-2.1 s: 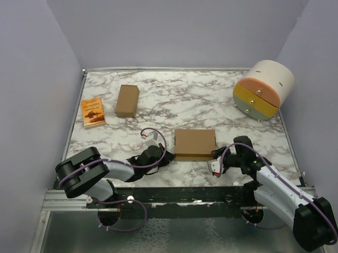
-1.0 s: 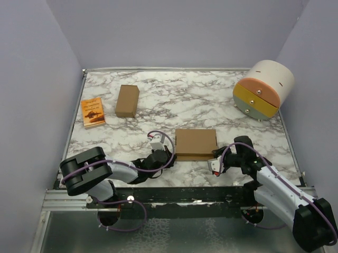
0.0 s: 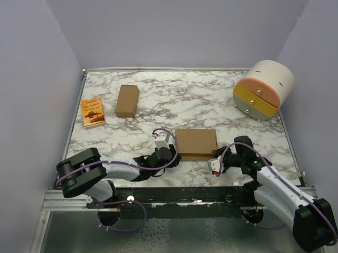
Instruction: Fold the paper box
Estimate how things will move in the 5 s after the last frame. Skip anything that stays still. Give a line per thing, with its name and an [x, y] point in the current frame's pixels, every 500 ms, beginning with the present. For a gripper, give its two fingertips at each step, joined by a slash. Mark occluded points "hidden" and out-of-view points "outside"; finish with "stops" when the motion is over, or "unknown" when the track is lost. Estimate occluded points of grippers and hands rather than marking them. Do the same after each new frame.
robot's left gripper: [176, 157]/[180, 157] [175, 157]/[180, 157] [175, 158]/[179, 158] [175, 158]/[179, 158] [176, 158]/[178, 158] [176, 158]/[178, 158] [174, 157]/[180, 157] [169, 155]/[178, 159] [173, 152]/[176, 167] [178, 150]/[177, 164] [182, 149]/[181, 161]

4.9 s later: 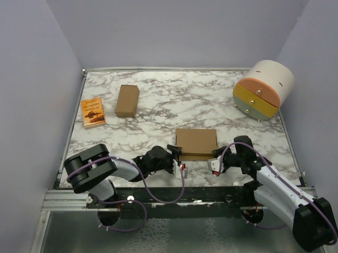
robot's left gripper: [182, 149]/[181, 162] [182, 152]/[181, 156] [181, 146]/[181, 155] [175, 140]/[178, 154] [181, 145]/[180, 159] [183, 146]/[181, 157] [182, 148]/[181, 153] [182, 148]/[181, 152] [176, 134]/[181, 146] [169, 146]/[170, 146] [175, 147]/[175, 147]

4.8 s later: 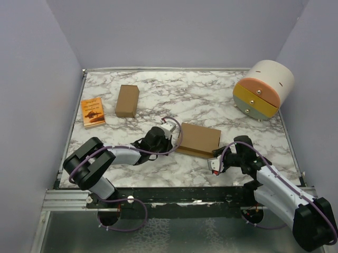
robot's left gripper: [172, 147]/[173, 147] [176, 148]/[176, 148] [176, 149]/[176, 149] [176, 146]/[176, 146] [169, 142]/[170, 143] [173, 148]/[176, 149] [176, 148]/[178, 149] [177, 147]/[178, 147] [178, 146]/[178, 146] [180, 139]/[180, 139] [169, 145]/[170, 145]

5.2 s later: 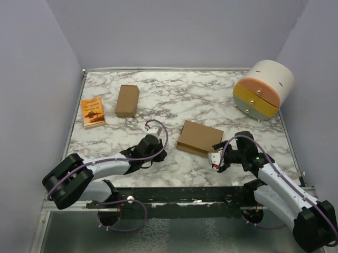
robot's left gripper: [165, 153]/[167, 153] [170, 155]/[170, 155] [170, 154]/[174, 153] [172, 153]/[175, 152] [170, 144]/[173, 145] [174, 143]/[177, 144] [177, 142]/[178, 143] [177, 144]/[178, 144] stops
robot's right gripper: [214, 160]/[212, 146] [203, 145]/[205, 130] [184, 114]/[187, 106] [184, 119]/[188, 112] [189, 123]/[192, 118] [188, 123]/[190, 120] [188, 125]/[190, 123] stops

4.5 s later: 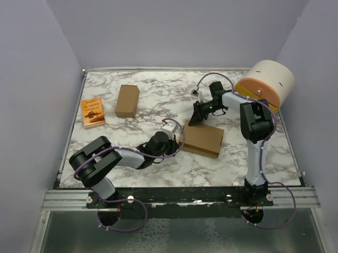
flat brown cardboard box: [202, 139] [201, 140] [200, 140] [199, 141] [198, 142] [196, 142] stops
robot's left gripper: [178, 145]/[178, 145] [178, 145]/[178, 145] [177, 145]/[177, 145] [175, 145]/[175, 145] [174, 144]/[174, 144] [172, 147]/[172, 147] stops

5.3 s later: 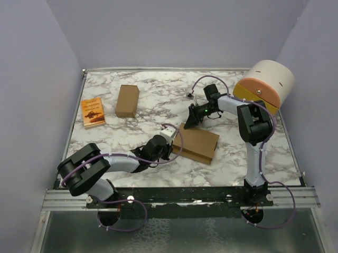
robot's left gripper: [172, 148]/[172, 148] [172, 148]/[172, 148] [172, 148]/[172, 148] [172, 147]/[172, 147] [172, 147]/[172, 147] [171, 146]/[171, 146] [171, 146]/[171, 146] [171, 143]/[171, 143] [170, 136]/[173, 137] [163, 132]/[173, 135] [177, 108]/[184, 110]
robot's right gripper: [184, 128]/[185, 127] [184, 128]/[185, 127] [184, 128]/[185, 127] [184, 128]/[185, 127] [184, 128]/[185, 127] [184, 128]/[185, 127] [184, 128]/[185, 127] [184, 128]/[185, 126] [182, 131]/[183, 129] [182, 127]/[185, 121] [203, 148]/[197, 130]

